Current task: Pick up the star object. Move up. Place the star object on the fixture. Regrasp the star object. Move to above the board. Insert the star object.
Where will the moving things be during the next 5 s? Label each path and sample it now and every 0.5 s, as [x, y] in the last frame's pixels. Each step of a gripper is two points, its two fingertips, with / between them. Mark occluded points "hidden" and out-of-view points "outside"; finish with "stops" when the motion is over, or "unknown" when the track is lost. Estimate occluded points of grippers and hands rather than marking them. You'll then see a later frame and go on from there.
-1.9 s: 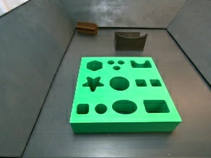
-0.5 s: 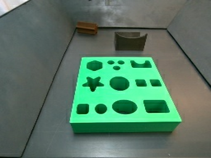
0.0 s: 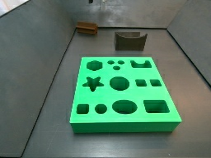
brown star peg: [87, 28] [87, 28] [87, 28] [87, 28] [87, 28] [87, 28] [87, 28] [86, 28] [85, 28] [85, 25] [85, 19]
gripper: [103, 9]/[92, 4] [96, 14]/[87, 8] [90, 21]/[86, 14] [89, 26]/[88, 18] [88, 28]/[92, 20] [88, 33]/[92, 25] [87, 36]/[92, 28] [92, 36]/[94, 31] [93, 34]/[95, 31] [93, 32]/[94, 28] [93, 24]/[95, 21]

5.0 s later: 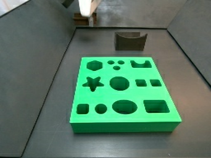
brown star peg: [85, 19] [84, 10] [84, 5] hidden [86, 0] [95, 0] [110, 1] [123, 1] [132, 0] [133, 1] [132, 7]
gripper: [93, 24]/[95, 21] [93, 17]/[95, 14] [92, 6]/[94, 3] outside outside outside outside [133, 1]/[124, 2] [138, 1]/[128, 2] [137, 2]/[127, 2] [135, 16]/[126, 16]

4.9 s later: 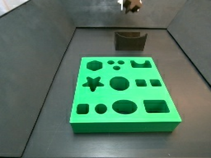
brown star peg: [132, 5] [131, 17] [131, 30] [134, 30] stops
gripper: [135, 12]/[126, 12] [134, 28]/[125, 28] [133, 40]/[125, 40] [139, 41]/[121, 41] [142, 28]/[123, 28] [145, 18]/[124, 18] [150, 5]/[126, 3] [151, 2]/outside [150, 1]/outside outside outside

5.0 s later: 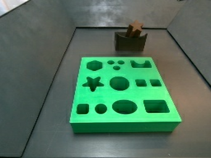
brown star peg: [134, 30] [134, 30] [134, 30] hidden hidden hidden [138, 15] [141, 2] hidden hidden hidden
gripper: outside outside [143, 9]/[122, 7] [140, 24]/[120, 23] [139, 35]/[120, 35] [136, 32]/[128, 32] [143, 19]/[133, 19] [149, 1]/[138, 1] outside outside outside

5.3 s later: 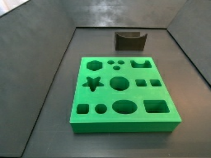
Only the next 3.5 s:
brown star peg: hidden hidden hidden [97, 4] [97, 22] [98, 43] [96, 60] [93, 67]
gripper: outside outside outside outside [109, 10]/[89, 6] [106, 47]/[89, 41] [103, 66]/[89, 60] [96, 70]/[84, 63]

